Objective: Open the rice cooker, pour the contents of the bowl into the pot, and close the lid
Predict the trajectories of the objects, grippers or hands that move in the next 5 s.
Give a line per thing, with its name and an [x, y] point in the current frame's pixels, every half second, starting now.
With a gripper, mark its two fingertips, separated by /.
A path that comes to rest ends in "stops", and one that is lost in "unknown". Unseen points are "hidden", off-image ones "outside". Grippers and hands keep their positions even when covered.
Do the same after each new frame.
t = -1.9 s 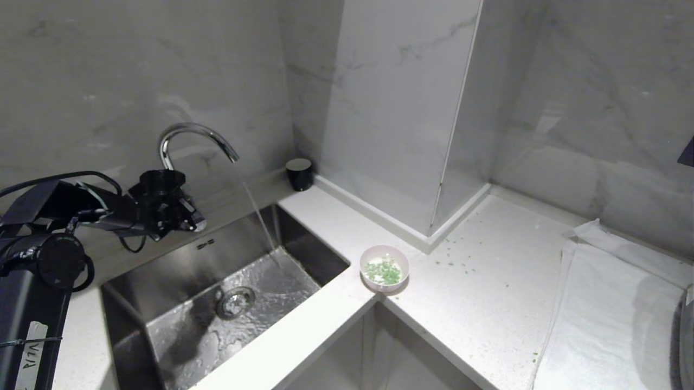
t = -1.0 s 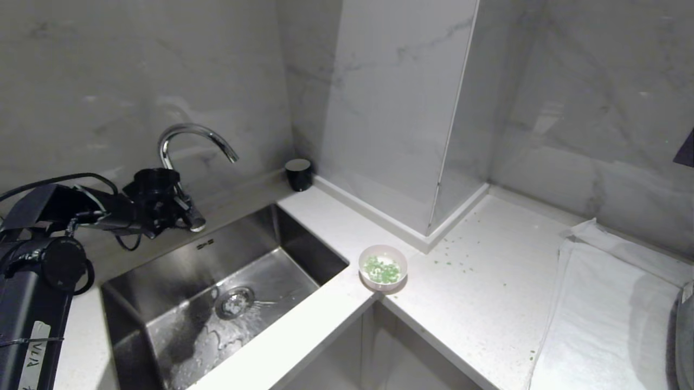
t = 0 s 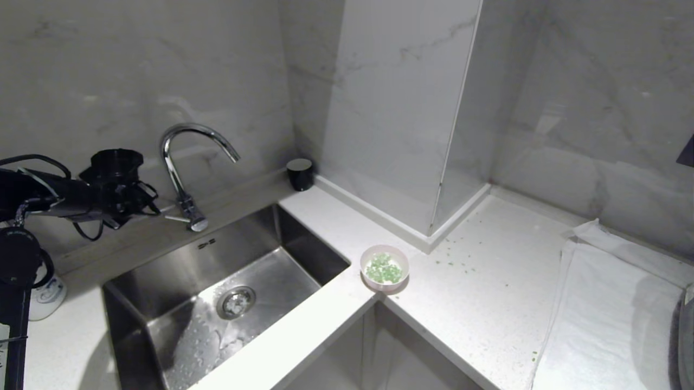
robot's left gripper: [115, 220]/[147, 195] [130, 232]/[168, 202] [173, 232]/[219, 207] [168, 202]/[227, 193] [75, 183]/[155, 174] outside/[90, 180] outside/[21, 223] outside outside outside/[8, 363] outside

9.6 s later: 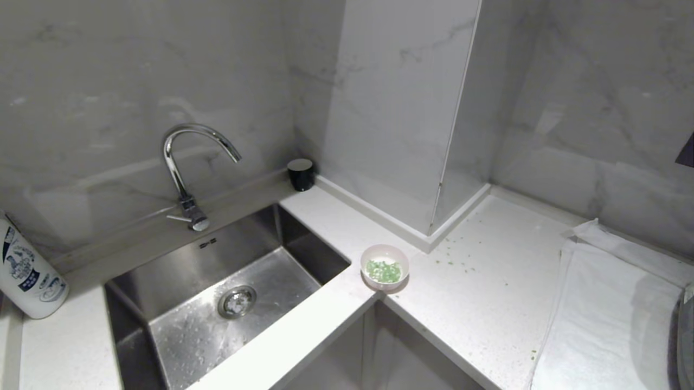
pink bowl of rice and greens: [384, 269] [375, 262] [352, 257] [240, 276] [129, 313] [108, 322] [83, 355] [67, 377] stops
chrome faucet handle: [186, 222] [180, 220] [153, 225] [27, 270] hidden hidden hidden hidden hidden hidden hidden
robot's left gripper: outside outside outside outside outside outside outside outside outside [35, 382]/[38, 382] [31, 336]/[34, 335]

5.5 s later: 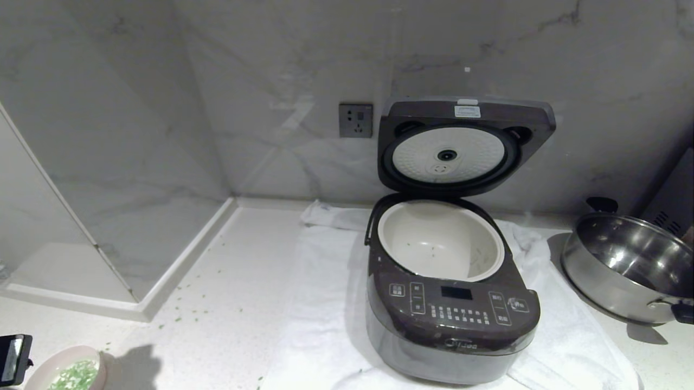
pink bowl of rice and greens: [66, 378] [66, 378] [66, 378] [66, 378] [69, 379] [76, 382] [89, 387] [118, 385] [155, 377] [183, 363] [201, 337]
robot's left gripper: [17, 369]/[20, 369] [22, 388]/[24, 388] outside/[22, 382] outside/[53, 389] outside outside outside outside outside [153, 379]/[155, 378] [174, 350]/[175, 349]

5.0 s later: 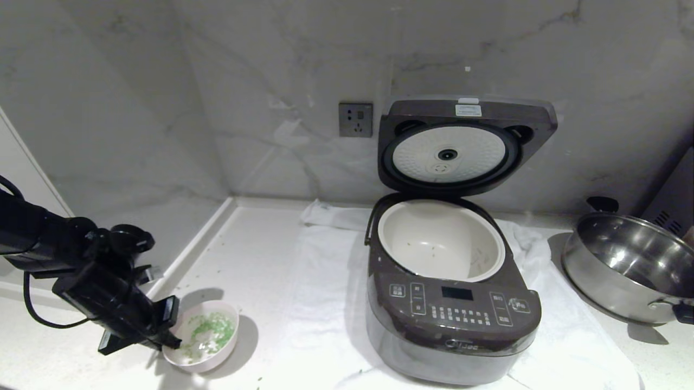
pink bowl of rice and greens: [201, 337] [228, 300] [244, 273] [261, 253] [282, 242] [308, 237] [323, 235] [332, 235] [341, 235] [343, 239] [343, 244]
robot's left gripper: [174, 350]/[175, 349] [199, 311]/[201, 310] [217, 281]/[219, 280] [235, 257]/[237, 256] [256, 245]/[258, 244] [278, 241]/[280, 241] [299, 244]/[301, 244] [309, 238]/[311, 237] [313, 239]/[315, 239] [316, 248]/[318, 247] [319, 249]/[320, 249]

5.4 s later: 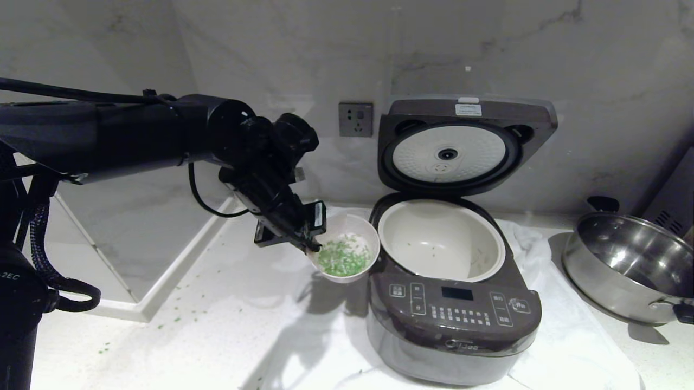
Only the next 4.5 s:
pink bowl of rice and greens: [343, 248] [326, 268] [312, 286] [313, 294] [313, 294] [312, 288] [310, 286] [317, 269] [321, 251] [319, 243]
robot's left gripper: [313, 250]/[315, 250] [288, 272]/[290, 271] [283, 286]/[285, 286] [285, 300]/[286, 300] [288, 295]/[290, 294] [287, 291]/[288, 290] [287, 288]/[288, 288] [292, 269]/[294, 268] [295, 253]/[297, 253] [292, 244]/[294, 244]

